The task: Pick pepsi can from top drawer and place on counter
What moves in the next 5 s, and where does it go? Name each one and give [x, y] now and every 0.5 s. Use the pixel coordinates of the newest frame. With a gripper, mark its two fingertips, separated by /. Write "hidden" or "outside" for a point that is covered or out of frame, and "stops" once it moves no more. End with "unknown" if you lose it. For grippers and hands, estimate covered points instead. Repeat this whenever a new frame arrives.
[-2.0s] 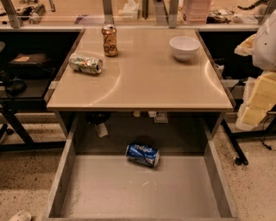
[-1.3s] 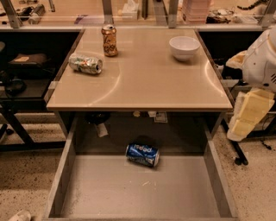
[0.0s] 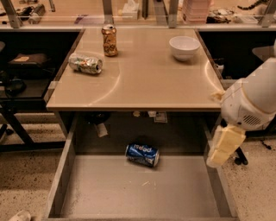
robot gripper: [211, 164]/[210, 97] [189, 179]/[190, 118] [176, 181]/[180, 124] [174, 181]/[179, 125] [166, 182]/[174, 129] [154, 178]/[162, 127] [145, 180]/[153, 130] [140, 179]/[146, 136] [137, 168]/[141, 143] [138, 164]/[141, 147] [138, 165]/[141, 148]

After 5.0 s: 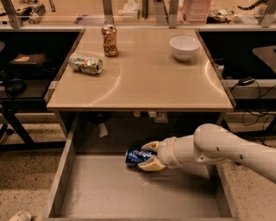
blue pepsi can: [142, 158] [163, 145] [184, 133] [188, 117] [193, 101] [190, 81] [174, 53] [167, 48] [166, 49] [165, 57] [165, 64]
robot gripper: [138, 165]/[141, 148] [160, 153]/[164, 135] [181, 141]/[186, 122] [184, 125]/[191, 104] [187, 110]/[195, 87] [184, 90]/[192, 65] [169, 63]/[176, 35] [164, 56]/[169, 32] [163, 56]/[167, 34] [162, 63]/[167, 43] [162, 70]/[167, 51]

